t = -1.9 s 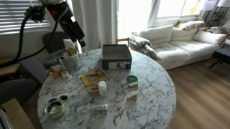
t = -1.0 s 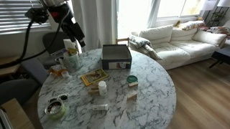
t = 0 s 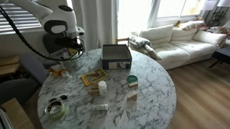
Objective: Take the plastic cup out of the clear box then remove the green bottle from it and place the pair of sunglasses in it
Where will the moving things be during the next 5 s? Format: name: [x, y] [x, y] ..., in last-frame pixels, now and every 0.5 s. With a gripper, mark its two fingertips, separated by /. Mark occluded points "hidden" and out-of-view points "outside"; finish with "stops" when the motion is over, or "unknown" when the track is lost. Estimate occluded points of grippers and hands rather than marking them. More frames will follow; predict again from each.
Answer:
translucent plastic cup: [73, 62] [73, 62] [73, 62] [73, 62] [73, 62] [73, 62] [73, 62] [73, 62] [73, 61] [74, 58] [74, 53]
green bottle with red cap: [74, 61] [74, 61] [74, 61] [74, 61] [74, 61] [74, 61] [74, 61] [74, 60] [74, 59] [74, 57] [73, 52]
gripper: [79, 53]/[69, 51] [80, 53]/[69, 50] [82, 53]/[72, 50] [83, 55]/[73, 53] [82, 57]/[73, 54] [84, 56]/[74, 54] [82, 56]/[77, 54] [81, 55]/[77, 54] [80, 55]/[79, 55] [79, 53]/[79, 53] [79, 49]/[79, 49]

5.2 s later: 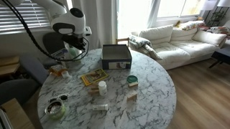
translucent plastic cup: [73, 50] [71, 47] [66, 43] [63, 52] [60, 64] [61, 70] [62, 75] [63, 80] stops
green bottle with red cap: [73, 49] [71, 47] [68, 42] [66, 52] [64, 64] [65, 69] [65, 73] [66, 77] stops
gripper: [79, 47]/[78, 47] [77, 44]/[77, 43] [74, 38]/[74, 37] [67, 49]/[67, 48] [68, 60]/[68, 60] [71, 71]/[71, 71] [72, 72]/[71, 72] [72, 73]/[69, 72] [76, 73]/[66, 69] [79, 68]/[66, 64] [72, 67]/[59, 63]

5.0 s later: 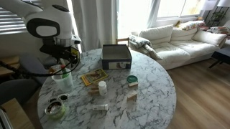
green bottle with red cap: [66, 78] [66, 78] [66, 78] [66, 78] [65, 76] [66, 74] [69, 70] [70, 62] [73, 56] [82, 71] [82, 89]
gripper: [72, 67]/[59, 63] [70, 70]/[57, 66] [68, 71]/[58, 68] [68, 71]/[58, 68] [66, 71]/[61, 70] [68, 69]/[64, 68] [69, 62]/[64, 62] [68, 53]/[63, 53] [73, 43]/[68, 43] [82, 59]/[77, 59] [82, 78]/[77, 77]

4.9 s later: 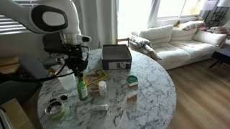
green bottle with red cap: [82, 88] [83, 92] [84, 95] stops
gripper: [82, 76]/[77, 76] [82, 85]/[78, 84] [82, 87]/[78, 85] [86, 84]/[76, 80] [82, 78]/[74, 73] [62, 80]/[55, 73] [57, 82]/[49, 75] [56, 86]/[48, 78] [53, 95]/[45, 87] [56, 99]/[48, 90] [58, 101]/[50, 93]

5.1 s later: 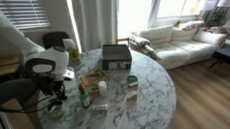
white-framed sunglasses: [59, 99] [59, 99] [59, 99] [59, 99] [59, 99] [59, 99] [60, 99] [63, 95] [67, 90] [70, 85] [64, 79]
gripper: [58, 101]/[51, 93] [59, 100]/[51, 93] [59, 100]/[51, 93] [59, 99]/[50, 91] [61, 100]/[52, 93] [62, 102]/[53, 95] [60, 101]/[57, 98] [62, 100]/[59, 97] [67, 95]/[64, 92] [71, 87]/[68, 84] [68, 79]/[63, 77]

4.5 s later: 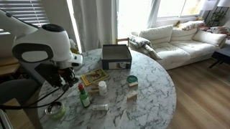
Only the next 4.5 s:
white-framed sunglasses: [70, 85] [64, 78] [58, 72] [57, 70] [61, 72] [63, 71] [64, 74] [65, 77] [66, 81] [66, 81]
gripper: [71, 86]/[68, 83] [67, 78]/[63, 76] [64, 67]/[58, 66] [57, 72]/[51, 71] [66, 73]/[60, 73] [67, 69]/[62, 68] [67, 69]/[61, 68] [70, 70]/[63, 68] [73, 69]/[60, 66] [70, 66]/[57, 63]

